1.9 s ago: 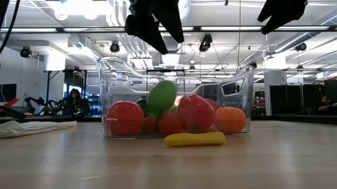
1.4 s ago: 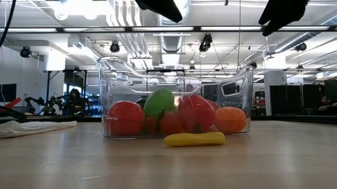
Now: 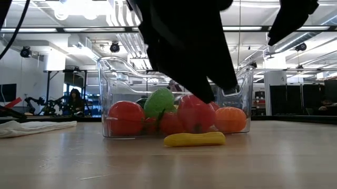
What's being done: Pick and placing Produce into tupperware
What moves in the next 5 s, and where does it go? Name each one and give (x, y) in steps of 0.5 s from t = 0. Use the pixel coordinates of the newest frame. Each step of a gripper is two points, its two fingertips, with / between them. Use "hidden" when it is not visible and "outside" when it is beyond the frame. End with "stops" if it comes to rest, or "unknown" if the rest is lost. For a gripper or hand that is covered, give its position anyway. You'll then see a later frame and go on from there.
robot's left gripper: (212, 99)/(230, 87) (202, 113)/(217, 108) (217, 94)/(236, 80) (202, 111)/(215, 108) (203, 114)/(221, 111) (198, 127)/(214, 127) (198, 112)/(212, 115) (191, 105)/(207, 109) (181, 108)/(199, 113) (219, 87)/(240, 80) (212, 98)/(227, 97)
robot's right gripper: (270, 39)/(270, 46) (271, 40)/(271, 46) (271, 40)/(271, 47) (271, 40)/(271, 47) (271, 41)/(271, 47) (273, 47)/(274, 52) (273, 47)/(274, 52) (272, 47)/(274, 52) (272, 46)/(274, 52) (272, 47)/(275, 52) (273, 50)/(275, 54)

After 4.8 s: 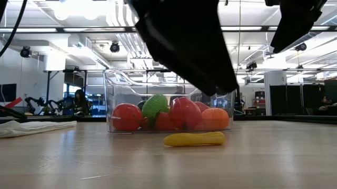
yellow toy corn: (194, 139) (194, 139) (194, 139) (194, 139) (194, 139) (194, 138) (205, 108) (199, 79) (178, 66) hidden hidden
robot's left gripper: (215, 91)/(232, 87) (200, 115)/(215, 117) (188, 131)/(205, 136) (187, 142)/(204, 149) (188, 144)/(196, 148) (192, 142)/(197, 144) (209, 123)/(209, 123) (209, 31)/(209, 31) (179, 55)/(179, 55) (167, 80)/(168, 80) (165, 82)/(175, 81)
robot's right gripper: (272, 47)/(275, 53) (274, 50)/(276, 55) (269, 40)/(274, 48) (269, 37)/(275, 46) (270, 37)/(275, 46) (270, 37)/(275, 46) (270, 37)/(275, 46) (267, 29)/(269, 37) (273, 30)/(273, 37) (266, 28)/(271, 34) (262, 26)/(269, 31)

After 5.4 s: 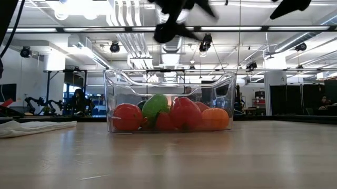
robot's left gripper: (200, 45)/(214, 27) outside outside outside (104, 1)/outside (86, 25)/(75, 6) (92, 41)/(83, 23) (92, 43)/(84, 25) (93, 46)/(86, 29) stops
robot's right gripper: (271, 6)/(271, 21) outside/(296, 15) outside/(306, 25) outside/(282, 18) outside/(282, 28) (296, 13)/(285, 44) (287, 36)/(280, 65) (282, 46)/(277, 74) (279, 51)/(276, 76) stops

